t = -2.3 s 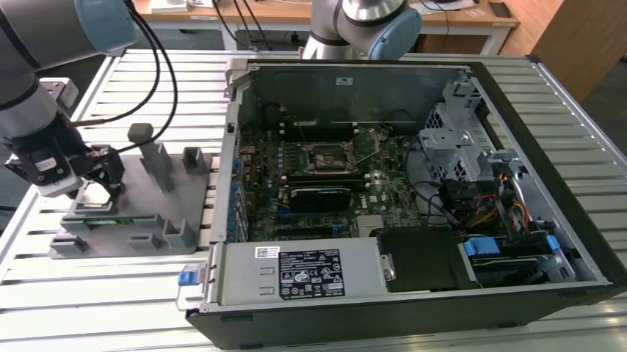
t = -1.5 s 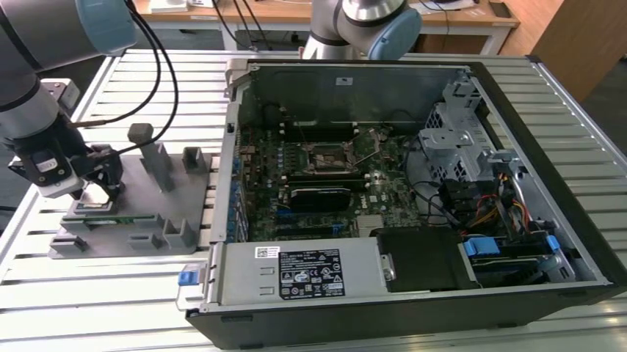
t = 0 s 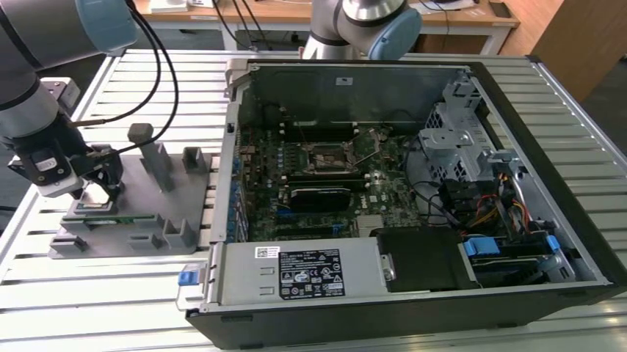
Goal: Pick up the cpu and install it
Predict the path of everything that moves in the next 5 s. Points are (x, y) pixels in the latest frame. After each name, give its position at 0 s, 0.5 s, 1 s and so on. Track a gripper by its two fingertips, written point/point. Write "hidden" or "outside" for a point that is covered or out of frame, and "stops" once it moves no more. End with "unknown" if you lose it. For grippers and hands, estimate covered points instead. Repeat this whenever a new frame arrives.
silver square CPU: (94, 198) (94, 198) (94, 198) (93, 197) (91, 194) (88, 189) (84, 185) (81, 181) (79, 179) stops
gripper: (115, 197)/(83, 198) (115, 197)/(83, 198) (114, 198)/(82, 198) (112, 198)/(85, 199) (111, 196)/(84, 197) (108, 192)/(80, 193) (105, 188)/(77, 189) (103, 186)/(74, 186) (101, 183)/(72, 183) stops

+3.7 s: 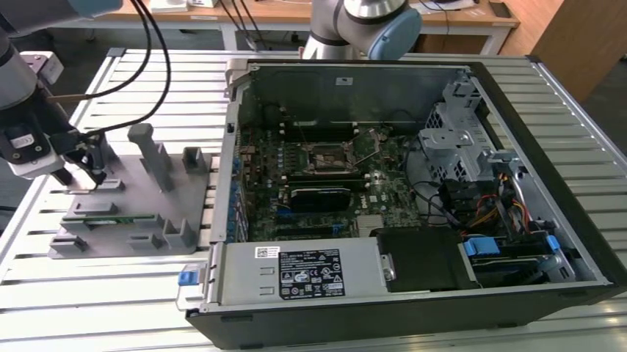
silver square CPU: (79, 180) (78, 179) (77, 177) (76, 176) (75, 175) (74, 174) (73, 173) (72, 171) (71, 170) stops
gripper: (102, 184)/(73, 185) (100, 181)/(71, 182) (98, 179)/(69, 180) (98, 179)/(69, 180) (98, 179)/(69, 180) (97, 178)/(68, 179) (96, 176)/(67, 177) (95, 175)/(66, 176) (94, 174)/(64, 175) stops

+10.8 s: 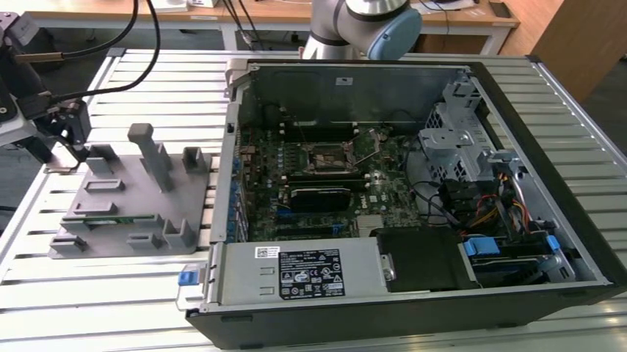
silver square CPU: (61, 157) (60, 156) (58, 154) (56, 152) (53, 150) (51, 148) (49, 145) (47, 143) (45, 141) stops
gripper: (85, 162)/(54, 163) (85, 161)/(53, 162) (83, 159)/(51, 160) (81, 157)/(49, 157) (79, 154)/(47, 155) (77, 151)/(45, 152) (76, 149)/(43, 150) (74, 147)/(41, 148) (73, 146)/(40, 146) stops

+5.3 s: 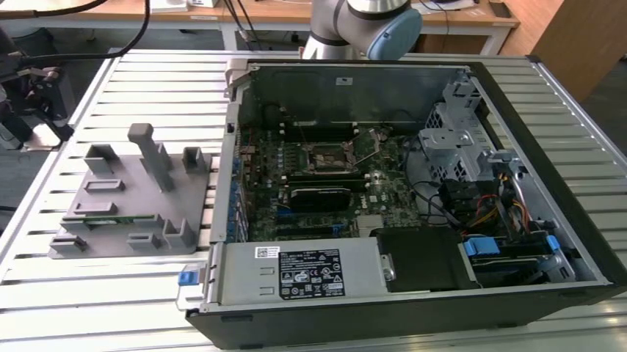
silver square CPU: (41, 137) (40, 134) (38, 132) (36, 130) (35, 129) (35, 127) (36, 126) (37, 125) (34, 121) (29, 116) (27, 113)
gripper: (69, 141)/(36, 141) (68, 139)/(34, 139) (67, 137)/(32, 137) (65, 135)/(30, 135) (63, 133)/(29, 133) (62, 131)/(27, 132) (65, 131)/(30, 131) (67, 130)/(32, 131) (64, 126)/(29, 126) (61, 121)/(25, 121) (57, 116)/(20, 116)

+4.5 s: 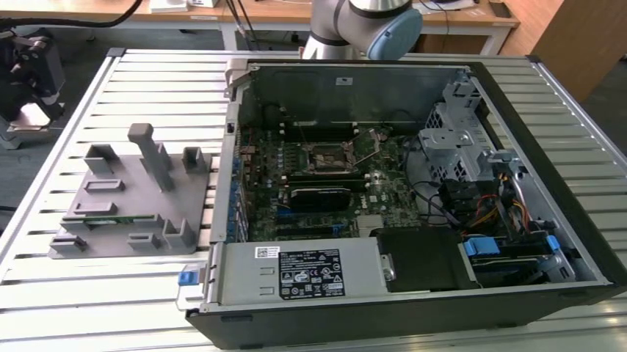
silver square CPU: (29, 116) (27, 113) (25, 110) (24, 107) (22, 104) (25, 104) (26, 103) (25, 101) (22, 96) stops
gripper: (61, 121)/(25, 121) (57, 116)/(20, 116) (55, 112)/(17, 113) (53, 110)/(15, 110) (52, 109)/(15, 109) (57, 109)/(19, 109) (60, 109)/(23, 109) (58, 106)/(20, 106) (55, 101)/(16, 101) stops

